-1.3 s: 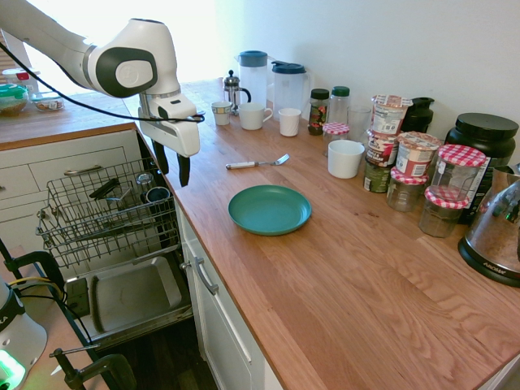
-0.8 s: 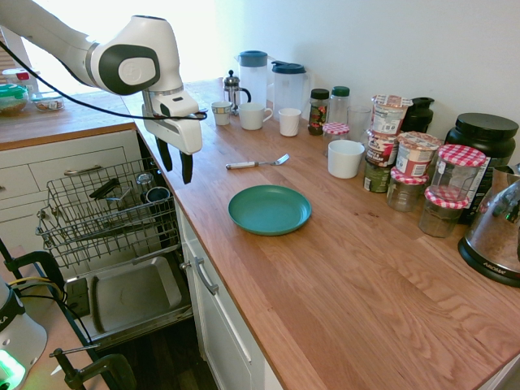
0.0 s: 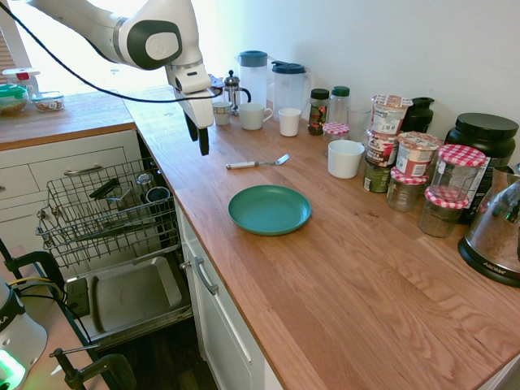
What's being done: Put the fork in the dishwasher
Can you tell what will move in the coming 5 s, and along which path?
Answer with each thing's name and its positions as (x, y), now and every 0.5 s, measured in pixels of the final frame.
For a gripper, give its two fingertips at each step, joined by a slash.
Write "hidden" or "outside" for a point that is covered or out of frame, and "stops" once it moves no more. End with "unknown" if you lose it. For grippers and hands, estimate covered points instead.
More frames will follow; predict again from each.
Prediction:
fork with white handle: (258, 163) (258, 163) (258, 163) (258, 163) (258, 163) (258, 163) (258, 163) (258, 163) (257, 151) (225, 131) (181, 120)
gripper: (206, 153)/(196, 140) (226, 145)/(225, 133) (241, 153)/(242, 141) (250, 161)/(252, 149) (255, 167)/(256, 156) (257, 169)/(258, 158) (258, 167)/(258, 160) (258, 164)/(258, 161) (260, 153)/(260, 152) (224, 129)/(224, 129) (178, 119)/(178, 118)

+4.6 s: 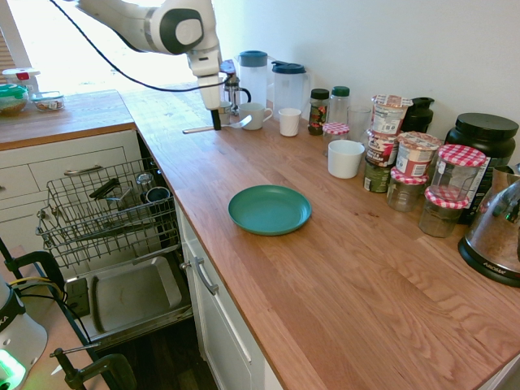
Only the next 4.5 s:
fork with white handle: (217, 127) (172, 118) (142, 128) (113, 139) (93, 152) (96, 172) (99, 192) (106, 201) (112, 210) (114, 216)
gripper: (212, 125)/(212, 125) (174, 118)/(173, 118) (156, 124)/(156, 123) (120, 137)/(120, 137) (91, 150)/(91, 149) (87, 168)/(87, 167) (98, 191)/(98, 190) (108, 202)/(107, 201) (114, 211)/(114, 210) (116, 221)/(116, 220)

